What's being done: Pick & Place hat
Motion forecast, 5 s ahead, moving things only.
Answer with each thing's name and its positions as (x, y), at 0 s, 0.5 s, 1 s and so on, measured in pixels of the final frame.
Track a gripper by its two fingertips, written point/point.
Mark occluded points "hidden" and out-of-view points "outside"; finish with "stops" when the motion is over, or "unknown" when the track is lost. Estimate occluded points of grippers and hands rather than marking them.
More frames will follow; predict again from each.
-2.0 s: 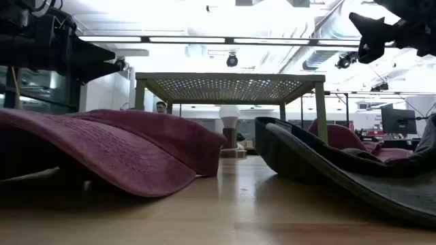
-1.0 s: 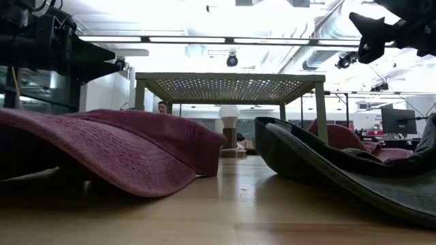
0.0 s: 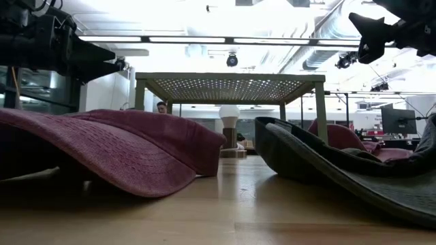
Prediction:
robot's right gripper: outside/(351, 13) outside/(351, 12) outside/(344, 7) (311, 16)/(309, 22) (294, 47)/(290, 49) (313, 61)/(318, 57) (338, 88)/(349, 89) (345, 110)/(360, 112) (341, 125)/(358, 128) (337, 134)/(354, 136) (345, 136)/(350, 136)

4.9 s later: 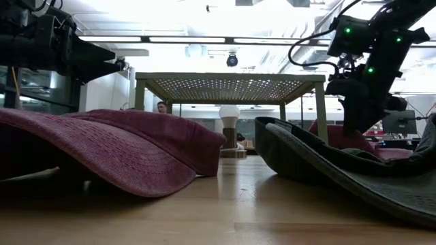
maroon baseball cap: (354, 144) (346, 136) (334, 92) (322, 59) (310, 33) (304, 17) (303, 15) (298, 19) (292, 29) (278, 31) (266, 32)
robot's left gripper: (121, 72)/(116, 61) (121, 72)/(116, 61) (121, 72)/(116, 61) (121, 72)/(116, 61) (121, 72)/(116, 61) (121, 72)/(116, 61) (121, 72)/(116, 60) (120, 48)/(110, 31) (115, 13)/outside (158, 11)/(154, 1) outside
robot's right gripper: (344, 135)/(351, 136) (352, 121)/(353, 121) (352, 80)/(353, 80) (333, 40)/(333, 40) (325, 9)/(325, 9) outside outside (328, 6)/(328, 6) (323, 11)/(323, 11) (307, 20)/(307, 20) (296, 12)/(296, 13)

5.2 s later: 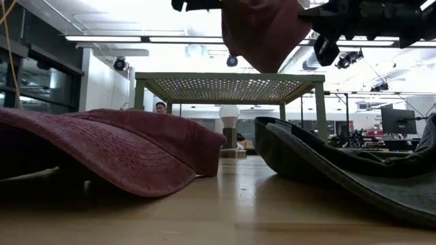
maroon baseball cap: (264, 31) (263, 32) (262, 33) (256, 33) (249, 33) (247, 36) (257, 40) (258, 46) (257, 51) (260, 55) (263, 59)
robot's left gripper: outside/(222, 3) outside outside outside/(222, 1) outside outside outside (250, 17)/(250, 15) (257, 24)/(257, 23) (261, 31)/(262, 31) (263, 40)/(264, 39)
robot's right gripper: (296, 14)/(296, 15) (295, 18)/(295, 18) (295, 17)/(295, 18) (296, 16)/(295, 18) (298, 9)/(295, 16) (308, 7)/(305, 19) (311, 21)/(311, 30) (312, 29)/(314, 36) (307, 42)/(308, 48) (306, 44)/(307, 50) (306, 45)/(307, 51)

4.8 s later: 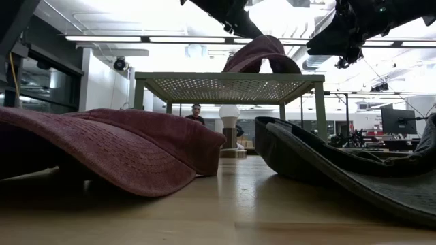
robot's left gripper: (261, 37)/(262, 36) (262, 46)/(263, 46) (257, 50)/(260, 50) (212, 42)/(212, 42) (158, 54)/(157, 52) (145, 72)/(143, 71) (154, 71)/(154, 70) (162, 76)/(162, 74) (154, 54)/(154, 51) (140, 42)/(140, 38) (134, 44)/(135, 39)
robot's right gripper: (306, 44)/(307, 50) (307, 48)/(308, 54) (307, 49)/(308, 54) (308, 51)/(309, 57) (310, 55)/(311, 60) (326, 71)/(327, 78) (378, 76)/(381, 87) (424, 57)/(427, 74) outside outside outside

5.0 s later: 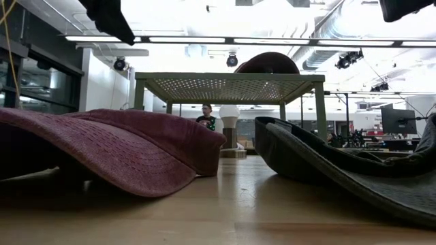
dark gray baseball cap: hidden hidden hidden hidden hidden hidden hidden (379, 41) (339, 24) (280, 11) (228, 10)
robot's left gripper: (134, 44)/(135, 39) (135, 43)/(135, 37) (134, 43)/(133, 37) (128, 48)/(127, 42) (124, 50)/(123, 44) (124, 50)/(123, 45) (124, 50)/(123, 45) (125, 49)/(124, 44) (136, 37)/(134, 29) outside outside

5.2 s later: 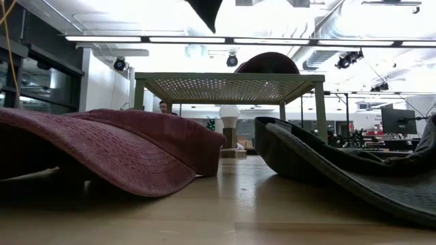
dark gray baseball cap: (206, 10) (194, 10) (162, 17) (125, 26) (144, 34) (164, 43) (183, 52) (189, 52) (194, 53) (197, 54) (198, 56)
robot's left gripper: outside outside outside outside outside (179, 22)/(179, 22) (181, 33)/(182, 33) (188, 26)/(188, 26) (191, 34)/(191, 34) (199, 40)/(199, 40) (199, 44)/(200, 43)
robot's right gripper: outside outside outside outside outside outside outside outside outside (247, 1)/(253, 1) (250, 3)/(255, 3)

